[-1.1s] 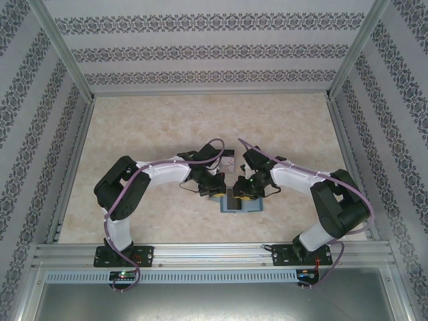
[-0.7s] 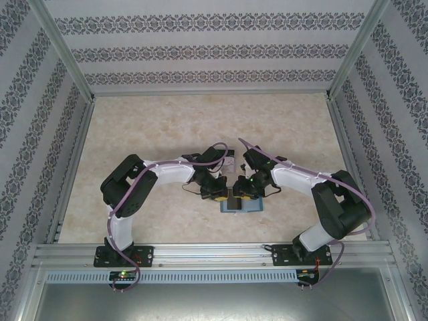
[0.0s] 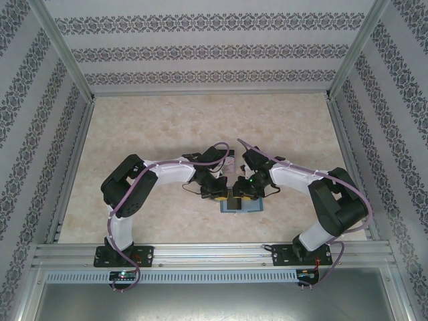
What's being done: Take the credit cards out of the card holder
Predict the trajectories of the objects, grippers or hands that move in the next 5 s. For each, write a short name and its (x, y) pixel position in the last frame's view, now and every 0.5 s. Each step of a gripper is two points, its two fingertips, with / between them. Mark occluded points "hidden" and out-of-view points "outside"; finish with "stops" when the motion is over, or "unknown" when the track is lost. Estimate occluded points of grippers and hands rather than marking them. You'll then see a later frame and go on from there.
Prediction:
teal card holder: (241, 199) (241, 199) (241, 198) (241, 199) (240, 199) (231, 198) stops
robot's left gripper: (228, 199)/(228, 199) (228, 199)/(228, 199) (228, 199)/(228, 199) (228, 199)/(228, 199) (226, 199)/(226, 199) (214, 198)/(214, 198) (215, 196)/(215, 196) (221, 199)/(221, 199) (225, 198)/(225, 198) (225, 198)/(225, 198) (222, 195)/(222, 195)
robot's right gripper: (233, 197)/(239, 199) (233, 196)/(238, 197) (236, 195)/(237, 195) (243, 195)/(243, 195) (246, 195)/(246, 195) (236, 196)/(236, 196) (236, 196)/(236, 196) (236, 196)/(236, 196) (235, 196)/(236, 196) (232, 197)/(232, 197) (237, 195)/(237, 195)

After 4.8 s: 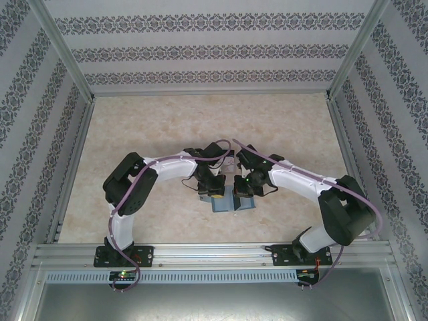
black credit card: (237, 199) (241, 192) (240, 180) (231, 163) (224, 152) stops
robot's left gripper: (223, 197)/(223, 197) (220, 192)/(220, 192) (207, 195)/(207, 195) (194, 203)/(196, 203) (191, 204)/(193, 203) (190, 203)/(192, 203) (188, 203)/(190, 203) (183, 202)/(189, 200) (172, 194)/(194, 190) (152, 175)/(175, 173) (127, 161)/(151, 161)
robot's right gripper: (235, 196)/(235, 196) (238, 189)/(238, 189) (240, 183)/(240, 183) (227, 162)/(227, 162) (221, 148)/(221, 148) (220, 154)/(220, 154) (219, 155)/(219, 153) (219, 149)/(219, 144) (223, 157)/(225, 136) (231, 152)/(244, 133) (262, 154)/(284, 147)

